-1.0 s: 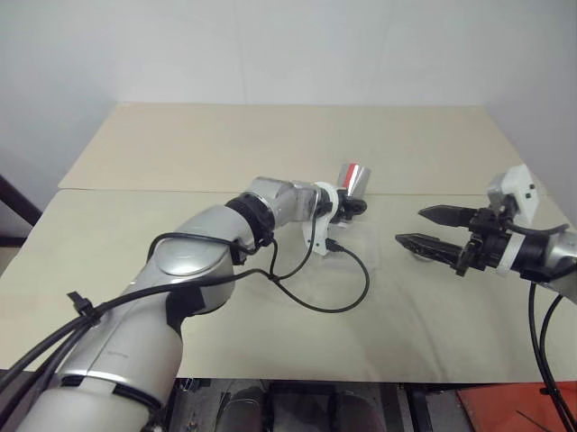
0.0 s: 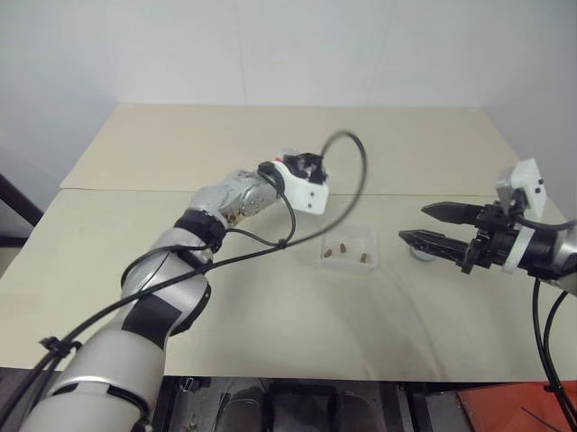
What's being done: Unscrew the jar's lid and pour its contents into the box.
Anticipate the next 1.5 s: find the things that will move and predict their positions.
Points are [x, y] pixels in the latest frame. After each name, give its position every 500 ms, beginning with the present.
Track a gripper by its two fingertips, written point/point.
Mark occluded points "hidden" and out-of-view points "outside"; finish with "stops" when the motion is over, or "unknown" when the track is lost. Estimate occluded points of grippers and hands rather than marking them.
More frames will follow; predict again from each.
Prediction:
silver jar with red label: [298, 165] [282, 186] [268, 213] [266, 213]
left gripper: [309, 154]/[305, 176] [270, 173]/[300, 184] [253, 202]/[285, 211] [247, 206]/[282, 220]

